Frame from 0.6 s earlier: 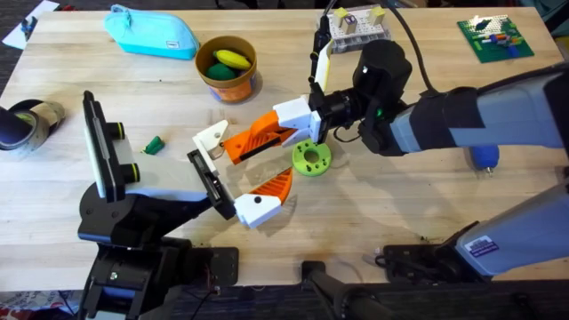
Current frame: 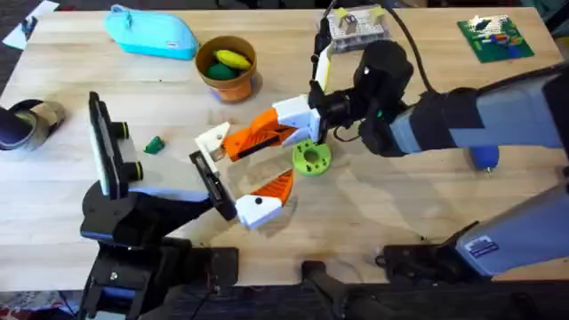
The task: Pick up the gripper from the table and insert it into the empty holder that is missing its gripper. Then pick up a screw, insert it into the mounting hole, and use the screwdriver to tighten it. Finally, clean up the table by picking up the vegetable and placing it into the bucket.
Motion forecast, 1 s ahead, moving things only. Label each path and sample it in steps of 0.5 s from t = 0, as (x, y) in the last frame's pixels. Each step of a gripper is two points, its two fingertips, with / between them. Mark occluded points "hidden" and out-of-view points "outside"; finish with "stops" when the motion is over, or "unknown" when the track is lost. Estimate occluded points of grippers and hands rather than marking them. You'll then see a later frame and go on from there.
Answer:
detached orange gripper finger: (252, 141) (246, 136) (235, 136)
right gripper: (239, 149)/(246, 152) (229, 145)/(237, 148) (216, 145)/(225, 148)

